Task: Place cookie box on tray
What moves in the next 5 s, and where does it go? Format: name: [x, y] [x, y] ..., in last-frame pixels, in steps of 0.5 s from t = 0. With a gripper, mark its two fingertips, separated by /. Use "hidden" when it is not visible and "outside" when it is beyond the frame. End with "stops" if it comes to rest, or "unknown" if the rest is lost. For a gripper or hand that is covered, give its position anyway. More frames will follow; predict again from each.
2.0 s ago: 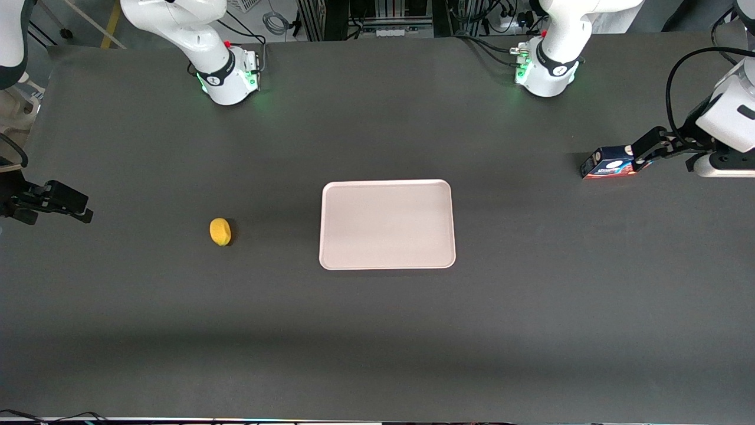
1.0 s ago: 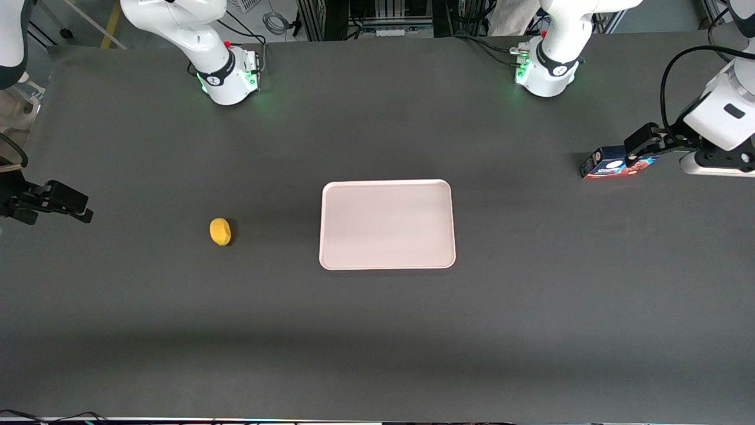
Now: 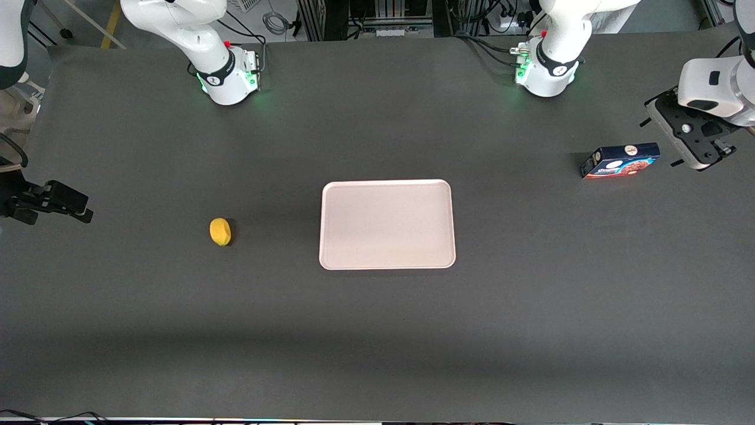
right gripper: [664, 137]/[656, 126] [675, 155]/[664, 144] [675, 160]/[664, 148] [662, 162]/[654, 149] [655, 165]/[648, 151] [651, 167]/[644, 153] [644, 170]/[638, 155] [640, 173]/[634, 157] stops

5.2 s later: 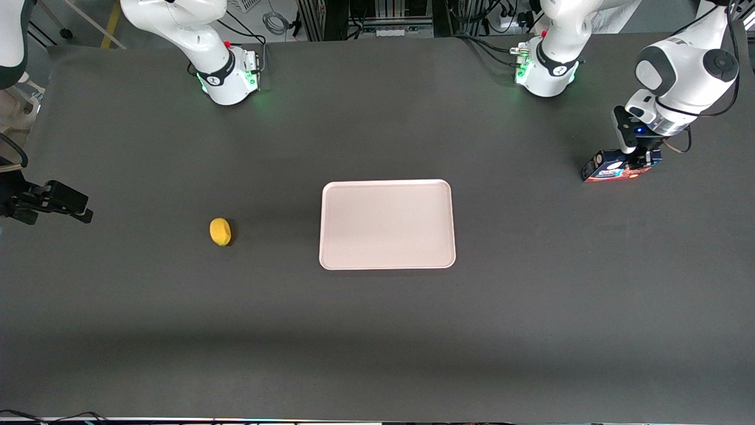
blue cookie box: [621, 164] [622, 165] [611, 166] [571, 177] [521, 177] [467, 181] [439, 202] [430, 212] [431, 218] stops
right gripper: [637, 169]/[634, 161] [639, 168]/[635, 159] [631, 168]/[625, 159] [590, 174]/[582, 166] [536, 170]/[526, 163] [481, 172]/[467, 168] [449, 198]/[434, 195] [440, 214]/[424, 211] [440, 223]/[424, 222] stops

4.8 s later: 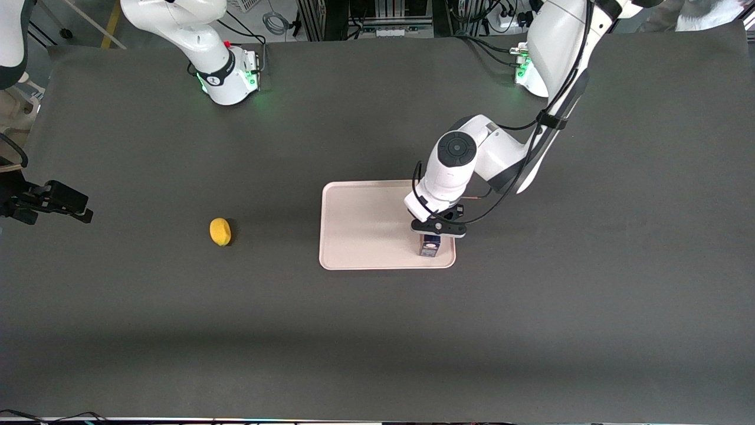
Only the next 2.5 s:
right gripper: [441, 227]/[425, 226] [445, 228]/[421, 226] [445, 228]/[419, 226] [446, 230]/[421, 227] [525, 226]/[514, 212] [626, 204]/[620, 187]

